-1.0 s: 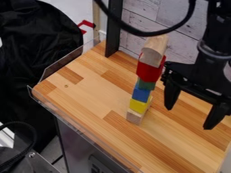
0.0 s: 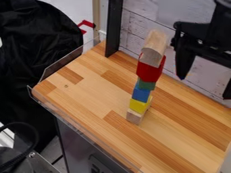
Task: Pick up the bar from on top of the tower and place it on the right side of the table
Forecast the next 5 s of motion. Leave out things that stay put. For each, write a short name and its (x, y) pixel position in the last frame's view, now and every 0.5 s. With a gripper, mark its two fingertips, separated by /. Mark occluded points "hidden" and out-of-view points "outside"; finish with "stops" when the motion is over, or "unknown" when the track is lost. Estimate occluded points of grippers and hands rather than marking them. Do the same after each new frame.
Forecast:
wooden bar with rounded top: (154, 49) (154, 49) (154, 49) (154, 49) (154, 49) (154, 49) (154, 49) (154, 48) (171, 50) (193, 64) (212, 120)
black robot gripper: (181, 79)/(225, 99) (173, 47)/(217, 63) (160, 34)/(200, 45) (147, 31)/(186, 40) (143, 35)/(180, 43) (140, 46)/(174, 54) (140, 50)/(170, 57) (141, 49)/(168, 56) (158, 52)/(185, 59) (178, 65)/(207, 75) (196, 118)/(226, 132)

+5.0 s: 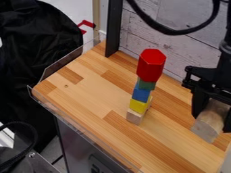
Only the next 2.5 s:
wooden bar with rounded top: (212, 120) (199, 132) (183, 153) (187, 154) stops
black robot gripper: (196, 118)/(226, 132) (186, 128)/(214, 143) (172, 149)/(195, 161) (177, 150)/(199, 163) (174, 149)/(201, 163) (185, 118)/(222, 136)

